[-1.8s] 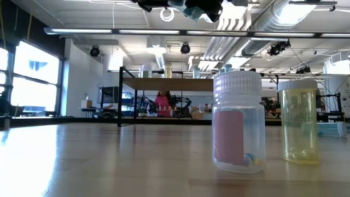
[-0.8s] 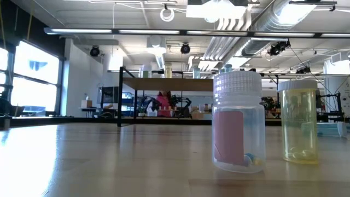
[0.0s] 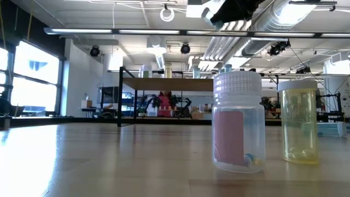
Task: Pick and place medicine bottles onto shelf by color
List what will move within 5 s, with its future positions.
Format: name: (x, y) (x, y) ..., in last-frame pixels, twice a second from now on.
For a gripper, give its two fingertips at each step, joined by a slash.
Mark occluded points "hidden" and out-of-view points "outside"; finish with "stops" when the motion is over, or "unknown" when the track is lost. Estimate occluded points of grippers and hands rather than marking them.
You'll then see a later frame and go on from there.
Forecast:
translucent blue pill bottle: (212, 19) (211, 33) (207, 34) (204, 20) (206, 13) (207, 8) (208, 8) (206, 8) (204, 8) stops
robot's left gripper: outside outside outside (164, 8)/outside (173, 13)/(171, 2) (195, 15)/(195, 4) (200, 19)/(202, 7) stops
robot's right gripper: (211, 21)/(212, 23) (207, 34)/(209, 36) (203, 35)/(205, 38) (201, 20)/(202, 24) outside/(201, 5) outside/(201, 5) outside/(201, 4) outside/(197, 2) outside/(196, 6) stops

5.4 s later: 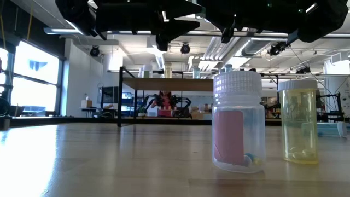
translucent blue pill bottle: (202, 7) (199, 8) (199, 8) (198, 8) (197, 14) (196, 26) (195, 38) stops
robot's left gripper: (200, 25)/(203, 12) (201, 22)/(202, 14) (201, 21)/(202, 16) (201, 21)/(202, 15) (201, 22)/(202, 17) (199, 40)/(200, 36) (196, 51)/(197, 49) (195, 53)/(196, 50) (195, 52)/(196, 50) (195, 50)/(197, 48) (195, 49)/(197, 46)
robot's right gripper: (197, 1)/(196, 7) (196, 4)/(195, 10) (196, 5)/(195, 11) (196, 5)/(195, 16) (203, 4)/(202, 17) outside outside/(198, 5) (191, 16)/(190, 23) (193, 22)/(192, 30) (192, 25)/(193, 31) (193, 27)/(193, 31)

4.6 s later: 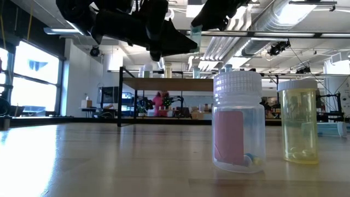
translucent blue pill bottle: (195, 38) (195, 38) (197, 41) (199, 32) (198, 46) (197, 60) (197, 65) (198, 71) stops
robot's left gripper: (195, 50)/(197, 48) (195, 49)/(197, 46) (194, 49)/(198, 44) (181, 41)/(184, 35) (169, 19)/(171, 12) (161, 8)/outside (161, 9)/(162, 0) (161, 9)/(162, 0) (161, 11)/(162, 3) (159, 17)/(160, 9) (157, 22)/(158, 14)
robot's right gripper: (192, 25)/(193, 31) (193, 27)/(193, 31) (194, 28)/(194, 33) (195, 22)/(197, 26) (198, 19)/(201, 22) (195, 52)/(198, 54) (194, 66)/(197, 67) (194, 66)/(198, 67) (193, 61)/(199, 64) (206, 40)/(211, 45) (232, 42)/(234, 48)

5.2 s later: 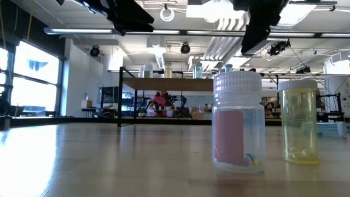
yellow pill bottle with white cap: (299, 121) (299, 121) (299, 121) (299, 121) (299, 121) (299, 121) (299, 121) (299, 121) (298, 121) (287, 113) (249, 74)
robot's left gripper: (154, 30)/(154, 23) (145, 46)/(145, 39) (136, 64)/(135, 61) (130, 70)/(126, 66) (130, 74)/(125, 69) (134, 70)/(130, 64) (134, 69)/(130, 64) (134, 69)/(130, 64) (134, 69)/(130, 64) (134, 69)/(130, 64) (140, 65)/(136, 58)
robot's right gripper: (242, 47)/(242, 53) (258, 62)/(253, 69) (263, 68)/(256, 76) (270, 29)/(254, 46) (322, 39)/(286, 59) (347, 94)/(301, 104) (334, 148)/(289, 144) (320, 137)/(286, 136) (309, 130)/(279, 131) (296, 129)/(280, 130) (262, 94)/(252, 98)

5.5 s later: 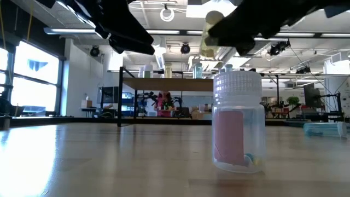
yellow pill bottle with white cap: (212, 34) (196, 34) (189, 44) (185, 57) (184, 55) (183, 54) (183, 54) (183, 54) (181, 51) (177, 45) (171, 50)
robot's left gripper: (155, 53)/(153, 44) (164, 43)/(164, 34) (167, 41)/(167, 32) (184, 49)/(186, 41) (187, 47)/(190, 39) (188, 47)/(190, 40) (188, 45)/(189, 40) (188, 45)/(189, 40) (187, 43)/(188, 39) (179, 32)/(181, 28) (171, 52)/(175, 49)
robot's right gripper: (208, 37)/(206, 43) (191, 37)/(191, 41) (189, 50)/(189, 53) (184, 60)/(184, 63) (180, 53)/(181, 57) (181, 53)/(181, 58) (180, 53)/(181, 57) (180, 54)/(181, 58) (186, 42)/(187, 51) (204, 29)/(202, 40) (208, 21)/(205, 34)

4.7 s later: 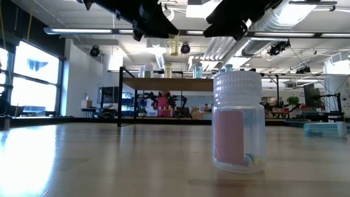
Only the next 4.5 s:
yellow pill bottle with white cap: (174, 43) (169, 56) (167, 63) (167, 65) (167, 68) stops
robot's left gripper: (175, 37)/(178, 34) (167, 53)/(170, 51) (166, 55)/(170, 53) (166, 52)/(170, 51) (168, 61)/(172, 60) (167, 64)/(171, 63) (167, 64)/(171, 63) (165, 64)/(171, 64) (165, 63)/(172, 63) (165, 53)/(172, 52)

